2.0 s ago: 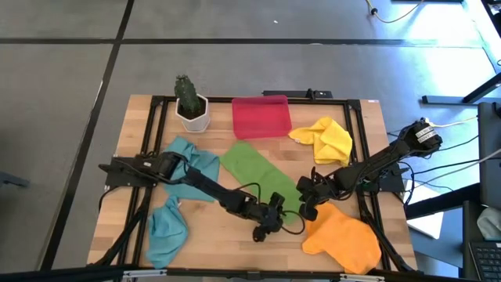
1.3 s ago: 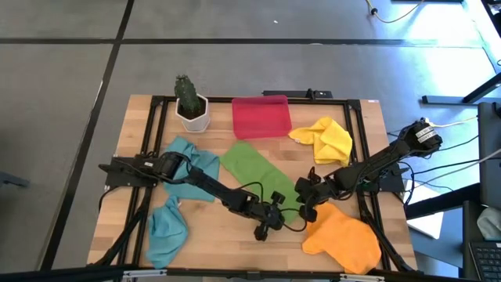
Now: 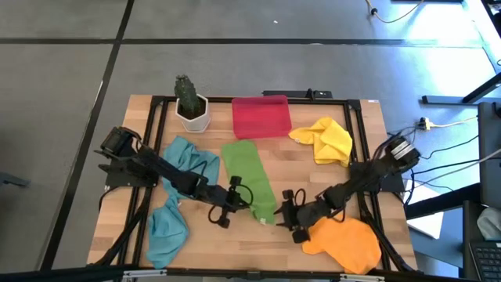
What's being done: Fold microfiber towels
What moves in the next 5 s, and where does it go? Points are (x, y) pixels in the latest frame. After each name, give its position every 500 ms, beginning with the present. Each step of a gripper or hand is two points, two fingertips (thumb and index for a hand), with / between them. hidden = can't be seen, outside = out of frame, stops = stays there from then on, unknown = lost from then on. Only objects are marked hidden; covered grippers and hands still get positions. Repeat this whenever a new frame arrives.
green microfiber towel: (250, 181) (250, 179) (250, 177) (249, 175) (249, 174) (248, 172) (246, 171) (244, 169) (245, 170) (247, 174) (247, 192)
robot's left gripper: (250, 206)/(250, 206) (257, 191)/(257, 191) (258, 180)/(258, 180) (258, 176)/(258, 176) (258, 175)/(258, 175) (258, 173)/(258, 173) (258, 170)/(258, 170) (258, 170)/(258, 170) (258, 171)/(258, 171) (251, 193)/(251, 193) (238, 227)/(238, 227)
robot's right gripper: (276, 225)/(273, 215) (269, 220)/(269, 210) (264, 216)/(267, 206) (265, 212)/(267, 202) (266, 207)/(268, 198) (262, 208)/(267, 199) (260, 200)/(266, 192) (261, 199)/(266, 191) (269, 197)/(269, 197) (275, 199)/(275, 199) (264, 237)/(264, 237)

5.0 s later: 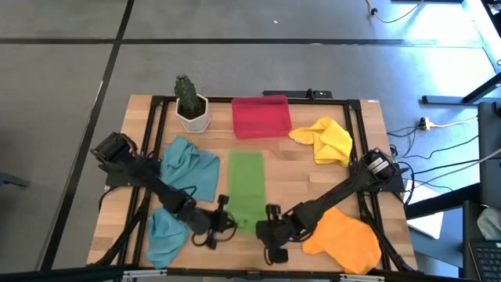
green microfiber towel: (247, 192) (244, 193) (243, 186) (242, 180) (242, 179) (241, 178) (241, 178) (241, 178) (242, 178) (244, 177) (244, 174)
robot's left gripper: (238, 227)/(238, 227) (233, 215)/(233, 215) (231, 184)/(231, 184) (235, 166)/(235, 166) (236, 159)/(236, 159) (237, 157)/(237, 157) (236, 152)/(237, 155) (238, 158)/(239, 162) (246, 153)/(247, 157) (240, 147)/(242, 151) (242, 150)/(244, 153)
robot's right gripper: (264, 237)/(264, 237) (260, 227)/(260, 226) (258, 194)/(258, 194) (258, 176)/(258, 176) (262, 173)/(262, 172) (265, 169)/(265, 168) (265, 167)/(266, 164) (262, 170)/(266, 162) (256, 185)/(257, 178) stops

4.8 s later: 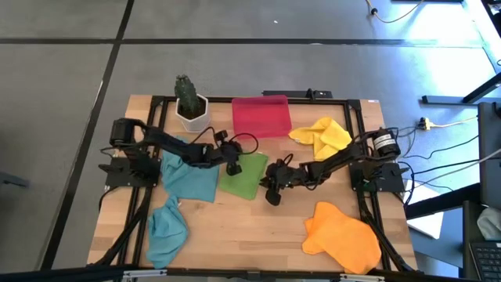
green microfiber towel: (243, 175) (245, 173) (245, 173) (244, 173) (244, 173) (244, 173) (245, 173) (245, 175) (244, 179) (248, 196) (250, 203)
robot's left gripper: (241, 147)/(242, 150) (239, 176)/(239, 181) (225, 184)/(223, 193) (224, 185)/(220, 193) (226, 180)/(223, 188) (226, 182)/(224, 188) (228, 185)/(227, 188) (230, 186)/(229, 188) (229, 193)/(229, 193) (229, 216)/(229, 216) (231, 220)/(231, 220)
robot's right gripper: (260, 184)/(261, 181) (259, 200)/(259, 195) (254, 204)/(254, 191) (253, 199)/(254, 188) (252, 197)/(254, 186) (254, 216)/(252, 203) (254, 205)/(254, 192) (255, 200)/(255, 187) (256, 195)/(256, 193) (259, 223)/(259, 223) (261, 216)/(261, 216)

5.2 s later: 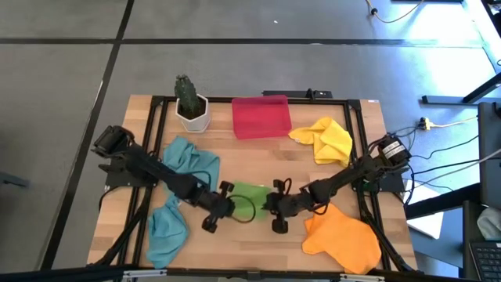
green microfiber towel: (250, 201) (252, 189) (253, 183) (254, 199) (255, 188) (258, 180) (262, 178) (263, 175) (264, 173) stops
robot's left gripper: (232, 212)/(232, 212) (238, 198)/(238, 198) (240, 189)/(240, 189) (237, 213)/(237, 213) (244, 183)/(244, 183) (244, 176)/(243, 179) (246, 173)/(245, 179) (252, 178)/(250, 184) (256, 166)/(256, 171) (258, 156)/(258, 162) (259, 168)/(259, 174)
robot's right gripper: (262, 208)/(262, 208) (265, 192)/(265, 192) (267, 182)/(268, 182) (265, 207)/(266, 206) (273, 185)/(273, 185) (275, 181)/(275, 181) (278, 174)/(278, 173) (277, 170)/(278, 169) (279, 170)/(281, 168) (278, 167)/(284, 161) (270, 177)/(272, 173)

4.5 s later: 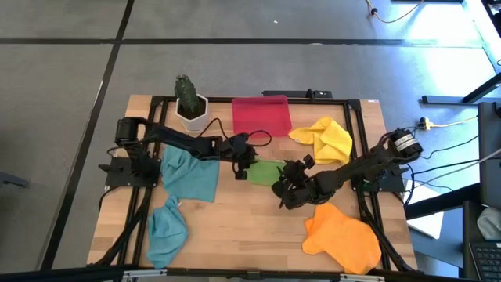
robot's left gripper: (258, 156)/(258, 162) (259, 168)/(259, 174) (260, 154)/(260, 159) (255, 141)/(256, 146) (249, 134)/(250, 139) (251, 172)/(250, 178) (251, 173)/(249, 184) (252, 172)/(248, 182) (253, 168)/(249, 177) (252, 174)/(250, 177) (251, 176)/(251, 176)
robot's right gripper: (278, 167)/(284, 161) (270, 177)/(272, 173) (279, 163)/(280, 163) stops

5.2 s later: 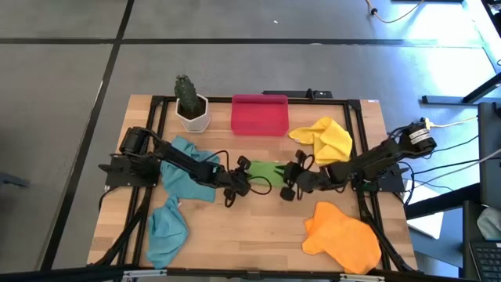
green microfiber towel: (267, 174) (268, 176) (267, 174) (266, 172) (262, 143) (260, 114) (258, 105) (257, 102) (259, 106) (264, 116) (262, 121)
hand on the left: outside outside outside outside outside (205, 278)/(200, 272) (206, 270)/(201, 264) (207, 260)/(203, 254) (210, 260)/(205, 254) (211, 265)/(205, 258) (208, 270)/(204, 263)
robot's left gripper: (251, 177)/(251, 177) (253, 175)/(253, 175) (251, 176)/(251, 176) (251, 174)/(251, 174) (249, 144)/(249, 144) (245, 107)/(245, 107) (244, 101)/(244, 101) (244, 98)/(244, 98) (242, 102)/(242, 103) (244, 101)/(244, 106) (244, 103)/(244, 108)
robot's right gripper: (274, 172)/(275, 169) (273, 195)/(276, 179) (274, 188)/(277, 175) (275, 181)/(275, 180) (276, 145)/(276, 144) (275, 109)/(276, 108) (273, 104)/(273, 103) (274, 99)/(274, 99) (275, 104)/(275, 103) (276, 118)/(276, 117) (274, 130)/(275, 121)

